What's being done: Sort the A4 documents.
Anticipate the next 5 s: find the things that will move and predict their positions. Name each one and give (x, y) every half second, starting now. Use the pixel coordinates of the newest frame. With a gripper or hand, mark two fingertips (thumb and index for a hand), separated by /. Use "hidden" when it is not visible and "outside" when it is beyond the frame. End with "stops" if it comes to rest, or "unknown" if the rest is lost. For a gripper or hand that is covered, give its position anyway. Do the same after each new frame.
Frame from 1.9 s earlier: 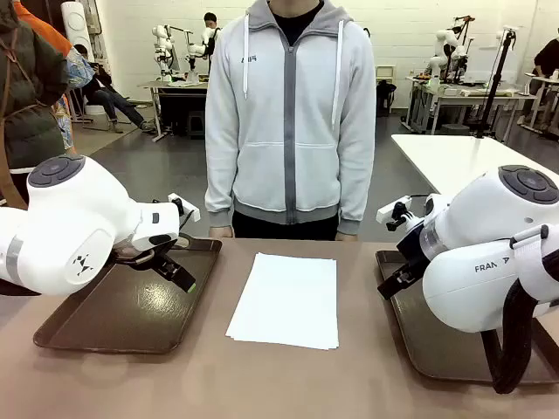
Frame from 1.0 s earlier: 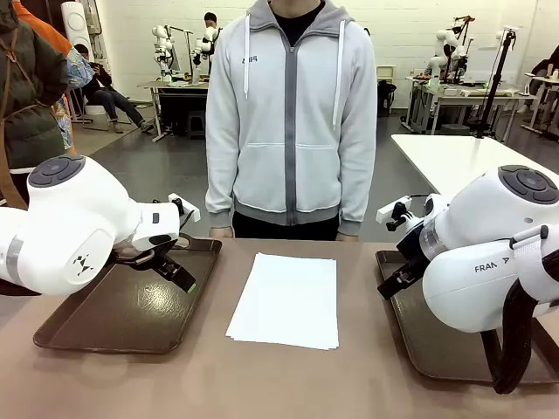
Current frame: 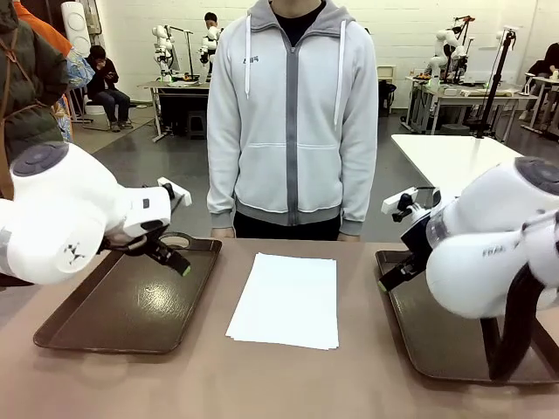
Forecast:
hand on the left: (233, 244)/(225, 250) (234, 244)/(226, 250) (234, 244)/(226, 250) (233, 244)/(225, 250) (233, 244)/(225, 250) (233, 244)/(225, 250) (233, 244)/(225, 250) (233, 244)/(225, 250) (242, 232)/(234, 238) (251, 220)/(242, 226) (261, 243)/(244, 249)
hand on the right: (339, 247)/(346, 253) (339, 247)/(346, 253) (339, 247)/(346, 253) (338, 247)/(345, 253) (338, 247)/(345, 253) (338, 247)/(345, 253) (338, 247)/(345, 253) (338, 247)/(345, 253) (330, 238)/(337, 244) (322, 230)/(329, 236) (331, 239)/(337, 244)
robot's left gripper: (185, 273)/(157, 254) (188, 238)/(161, 221) (123, 215)/(98, 203) (87, 222)/(63, 213) stops
robot's right gripper: (413, 269)/(383, 287) (442, 245)/(420, 256) (493, 234)/(469, 240) (501, 224)/(477, 230) (496, 227)/(473, 233) stops

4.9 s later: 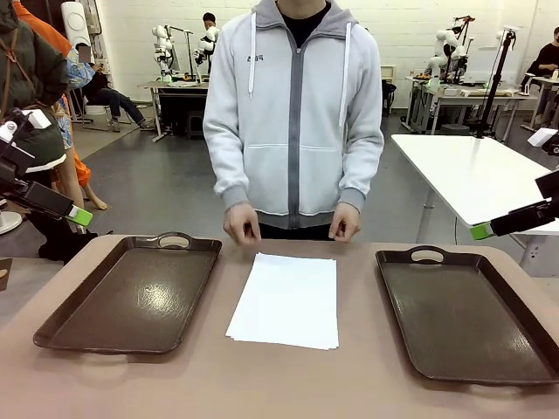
white A4 sheet: (286, 299) (286, 299) (287, 298) (286, 280) (284, 262) (291, 242) (297, 223) (296, 217) (295, 213) (302, 206) (308, 202)
hand on the left: (259, 239)/(244, 245) (266, 257)/(247, 262) (269, 264)/(250, 268) (257, 246)/(247, 251) (245, 228)/(244, 234) (253, 218)/(249, 224) (261, 208)/(254, 214) (262, 206)/(254, 211) (257, 208)/(251, 214) (231, 220)/(234, 229) (191, 226)/(185, 237)
hand on the right: (331, 237)/(337, 240) (330, 250)/(338, 259) (329, 255)/(336, 263) (331, 244)/(335, 260) (332, 232)/(334, 258) (331, 223)/(337, 239) (330, 214)/(340, 220) (326, 210)/(338, 215) (325, 207)/(337, 213) (333, 202)/(342, 211) (338, 200)/(347, 208)

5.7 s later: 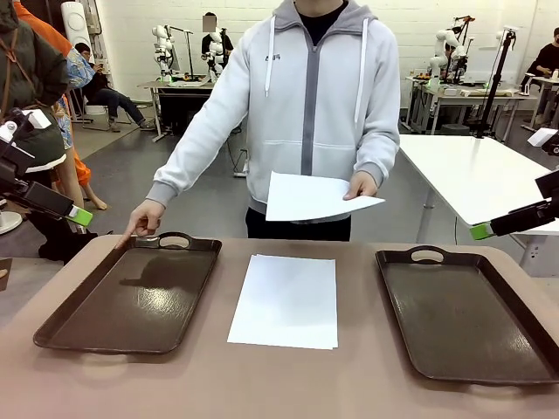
white A4 sheet: (316, 196) (312, 196) (311, 195) (302, 197) (301, 196) (299, 194) (299, 194) (298, 195) (297, 194) (297, 194) (300, 200)
hand on the right: (344, 198)/(355, 203) (339, 196)/(351, 202) (337, 196)/(350, 201) (332, 196)/(346, 202) (332, 195)/(346, 201) (330, 194)/(344, 200) stops
robot's left gripper: (88, 221)/(64, 215) (115, 225)/(94, 230) (198, 193)/(183, 222) (228, 180)/(219, 215) (254, 166)/(250, 203) (265, 168)/(263, 206) (273, 172)/(271, 210) (274, 179)/(271, 203) (275, 191)/(274, 196) stops

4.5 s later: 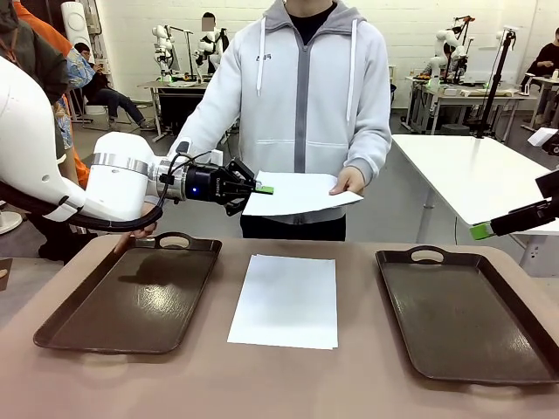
white A4 sheet: (297, 194) (300, 200) (300, 204) (300, 204) (300, 205) (301, 212) (286, 225) (234, 260) (215, 271) (191, 283) (172, 284)
hand on the left: (133, 237)/(114, 252) (133, 237)/(115, 252) (134, 236)/(116, 252) (134, 236)/(117, 252) (134, 236)/(118, 252) (134, 236)/(116, 252) (134, 236)/(116, 252) (134, 236)/(115, 253) (134, 237)/(115, 255) (133, 237)/(115, 253) (139, 229)/(123, 244)
hand on the right: (330, 193)/(344, 199) (331, 190)/(346, 198) (335, 189)/(349, 196) (337, 189)/(349, 196) (338, 189)/(349, 196) (339, 189)/(350, 196) (342, 196)/(351, 206) (324, 196)/(333, 203) (346, 238)/(353, 245) stops
robot's left gripper: (274, 194)/(274, 194) (274, 194)/(274, 194) (273, 194)/(273, 194) (273, 194)/(273, 194) (273, 194)/(273, 194) (275, 196)/(275, 197) (269, 203)/(269, 204) (230, 227)/(230, 228) (211, 244)/(211, 244) (179, 255)/(179, 255) (151, 258)/(151, 258)

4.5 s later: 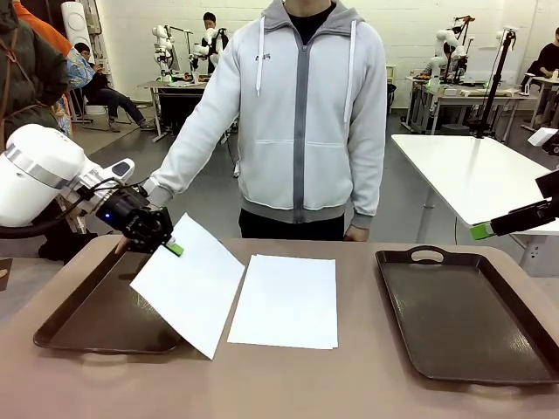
white A4 sheet: (191, 283) (172, 284) (152, 285) (150, 287) (148, 289) (143, 291) stops
hand on the left: (133, 237)/(115, 253) (139, 229)/(123, 244) (145, 222)/(130, 236) (146, 223)/(132, 238) (148, 225)/(134, 240) (146, 225)/(131, 240) (148, 223)/(133, 237) (162, 212)/(152, 221) (197, 224)/(189, 232) (233, 237)/(225, 244) (241, 239)/(233, 246)
robot's left gripper: (179, 255)/(179, 255) (151, 258)/(151, 258) (135, 263)/(135, 263) (129, 260)/(129, 260) (134, 270)/(133, 270) (132, 271)/(122, 275) (129, 269)/(102, 279) (121, 263)/(88, 275) stops

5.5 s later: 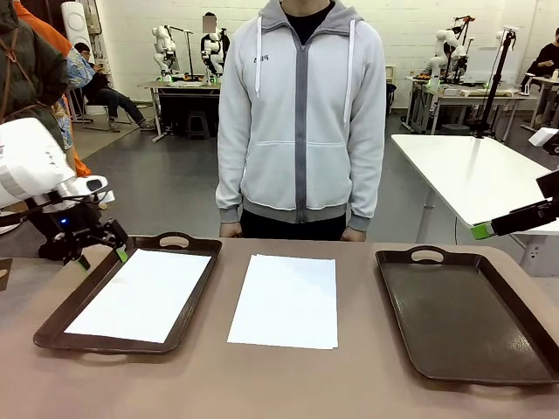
hand on the left: (241, 239)/(233, 246) (241, 239)/(234, 246) (242, 239)/(234, 246) (241, 239)/(233, 246) (240, 240)/(233, 247) (240, 240)/(232, 247) (239, 240)/(231, 247) (238, 240)/(230, 247) (241, 237)/(234, 243) (249, 234)/(241, 238) (252, 237)/(243, 240)
hand on the right: (341, 242)/(348, 249) (342, 242)/(349, 249) (342, 242)/(349, 249) (341, 242)/(348, 249) (340, 242)/(347, 249) (339, 243)/(346, 250) (339, 243)/(346, 250) (339, 243)/(346, 250) (335, 239)/(341, 245) (329, 235)/(334, 243) (329, 241)/(335, 252)
robot's left gripper: (124, 261)/(90, 271) (144, 219)/(110, 220) (138, 169)/(110, 177) (153, 165)/(133, 164) (149, 176)/(140, 166) (140, 193)/(137, 179) (148, 192)/(143, 180) stops

